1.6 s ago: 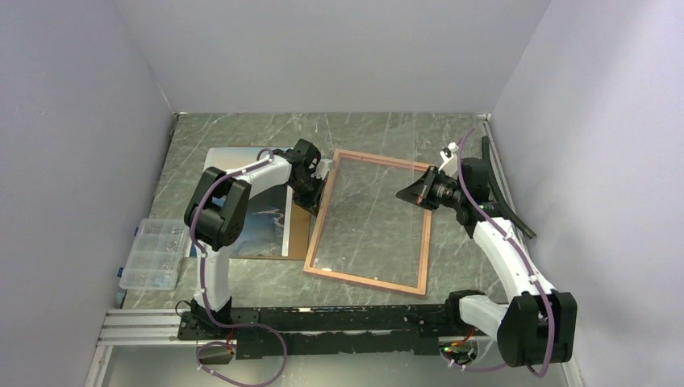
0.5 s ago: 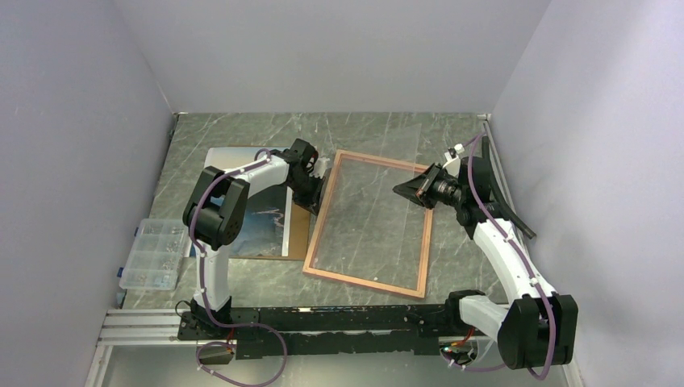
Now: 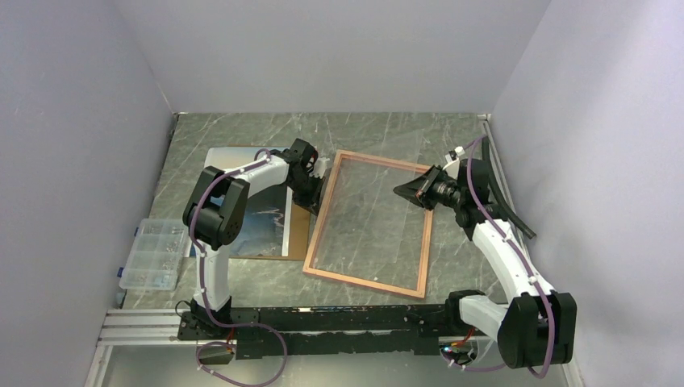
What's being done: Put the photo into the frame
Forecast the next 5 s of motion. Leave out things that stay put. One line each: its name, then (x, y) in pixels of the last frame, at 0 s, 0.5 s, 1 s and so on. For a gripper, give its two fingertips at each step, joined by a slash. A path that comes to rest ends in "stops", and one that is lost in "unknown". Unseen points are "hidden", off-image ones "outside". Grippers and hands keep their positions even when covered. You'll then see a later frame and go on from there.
clear plastic pane: (367, 202) (366, 202) (366, 201) (366, 201) (369, 208) (373, 216) stops
robot's right gripper: (395, 189)/(395, 189) (394, 189)/(394, 189) (395, 189)/(395, 189) (395, 188)/(395, 188) (399, 194)/(400, 195) (399, 203)/(406, 209) (397, 199)/(416, 213) (398, 204)/(421, 218) (400, 204)/(425, 217) (405, 196)/(431, 208) (406, 190)/(431, 202)

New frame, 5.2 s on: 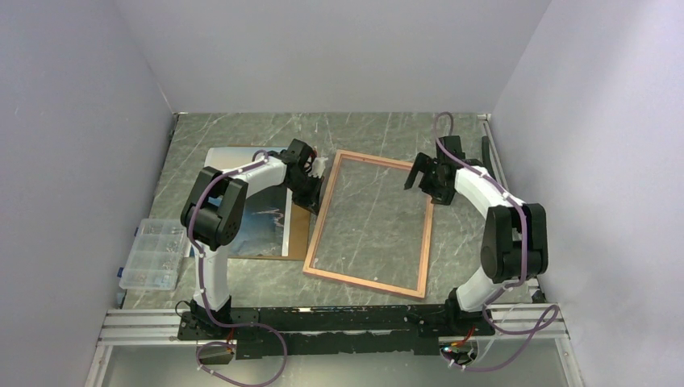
coastal landscape photo: (245, 201) (245, 201) (245, 201) (245, 201) (245, 201) (245, 201) (250, 199) (255, 198) (252, 194) (255, 195) (268, 202)
robot's left gripper: (319, 214)/(319, 214) (315, 220)/(315, 220) (321, 216)/(321, 216) (322, 204)/(322, 205) (196, 166)/(217, 164) (174, 200)/(188, 199) (192, 205)/(200, 205) (202, 209)/(207, 208) (206, 210)/(210, 210) (213, 210)/(216, 210) (216, 211)/(219, 211)
robot's right gripper: (407, 188)/(433, 200) (413, 201)/(439, 215) (410, 188)/(433, 204) (417, 169)/(439, 187) (312, 170)/(340, 177) (281, 208)/(308, 212) (278, 212)/(304, 217) (278, 211)/(304, 218) (274, 206)/(296, 218) (264, 201)/(282, 217) (259, 203)/(280, 215)

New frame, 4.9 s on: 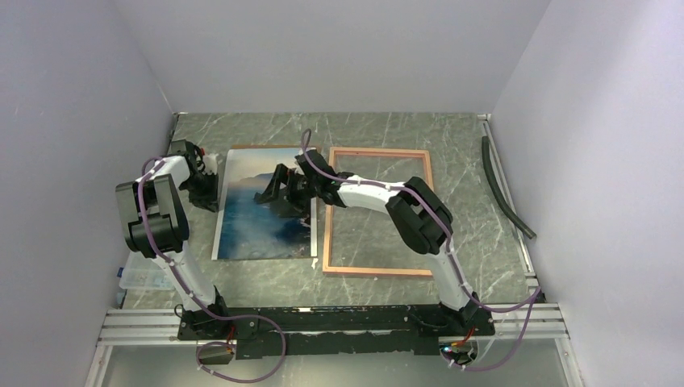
coastal landscape photo: (268, 202) (268, 202) (268, 202) (268, 202) (267, 203) (266, 205) (267, 205) (268, 204) (270, 201) (289, 173) (328, 169)
robot's left gripper: (216, 211)/(219, 211) (217, 212)/(219, 212) (216, 214)/(218, 214) (218, 214)/(219, 214) (218, 214)/(219, 214) (219, 214)/(219, 214) (219, 214)/(219, 214) (220, 214)/(220, 214) (222, 216)/(222, 216) (199, 199)/(214, 195) (201, 192)/(218, 189)
robot's right gripper: (258, 202)/(279, 215) (291, 228)/(318, 235) (299, 233)/(328, 237) (291, 234)/(319, 240) (289, 234)/(317, 242) (284, 228)/(310, 238) (293, 235)/(313, 250) (289, 218)/(304, 234) (288, 223)/(296, 231) (299, 201)/(299, 202) (368, 183)/(368, 183)

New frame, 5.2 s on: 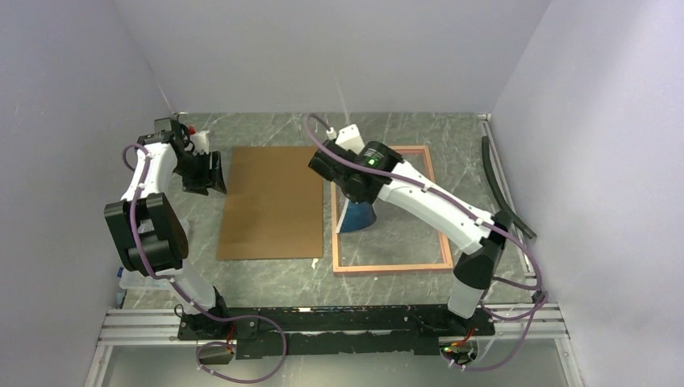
coastal landscape photo: (351, 173) (348, 171) (346, 194) (358, 209) (376, 216) (379, 207) (382, 208) (386, 209) stops
robot's right gripper: (371, 189)/(371, 189) (380, 167)/(380, 167) (359, 217)/(359, 217) (359, 256)/(360, 255) (360, 251)/(360, 251) (365, 235)/(366, 235) (370, 240)/(370, 239) (360, 238)/(361, 238) (367, 232)/(368, 232) stops

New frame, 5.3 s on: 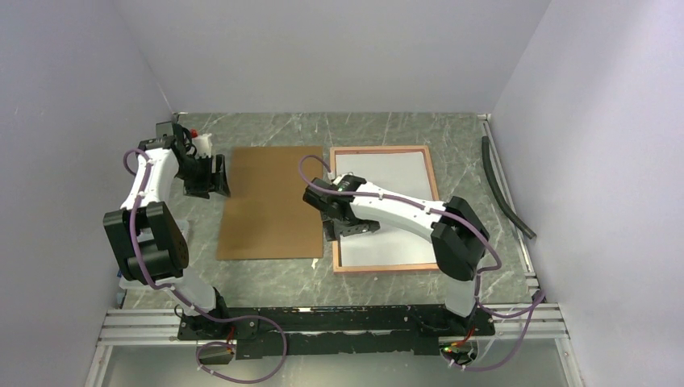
brown backing board: (274, 201) (274, 201) (274, 201) (271, 200) (269, 200) (266, 200) (266, 194) (275, 185) (281, 185) (281, 182) (280, 159)
robot's left gripper: (210, 197)/(230, 194) (193, 190)/(211, 188) (194, 202)/(202, 202) (206, 210)/(212, 210) (216, 208)/(221, 208) (218, 207)/(218, 207) (218, 203)/(218, 203) (252, 211)/(252, 211) (250, 213)/(250, 213) (228, 180)/(246, 186) (234, 176)/(247, 208)
robot's right gripper: (342, 236)/(372, 229) (305, 215)/(338, 212) (301, 211)/(330, 213) (296, 207)/(324, 210) (291, 204)/(319, 211) (289, 200)/(312, 212) (279, 177)/(296, 193) (262, 178)/(275, 190) (292, 194)/(298, 196) (299, 190)/(300, 190) (285, 169)/(285, 169)

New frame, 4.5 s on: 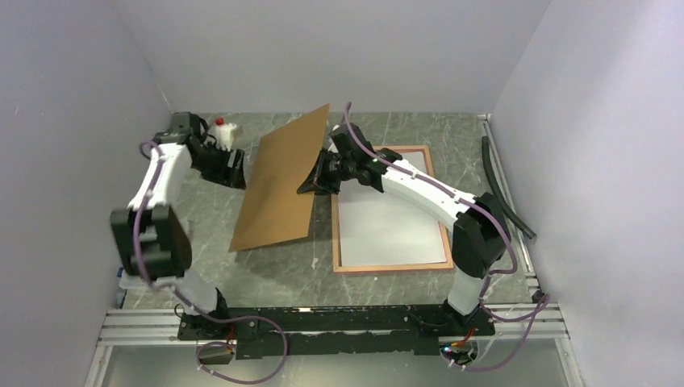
brown backing board: (281, 182) (280, 159) (261, 166) (255, 172) (250, 177) (254, 181) (247, 190) (248, 191) (258, 172) (315, 136) (400, 125)
robot's left gripper: (228, 182)/(246, 187) (234, 176)/(247, 208) (245, 192)/(252, 220) (248, 190)/(248, 190) (250, 188)/(250, 188) (252, 191)/(252, 191) (253, 199)/(253, 199) (250, 193)/(250, 193) (229, 137)/(248, 174) (216, 109)/(244, 141) (259, 139)/(280, 153)
robot's right gripper: (299, 191)/(300, 191) (285, 169)/(285, 169) (269, 173)/(270, 173) (262, 168)/(273, 184) (289, 166)/(311, 161) (308, 200)/(315, 166) (296, 196)/(299, 173) (288, 188)/(288, 187) (280, 177)/(281, 177) (327, 111)/(328, 111) (438, 90)/(439, 90)

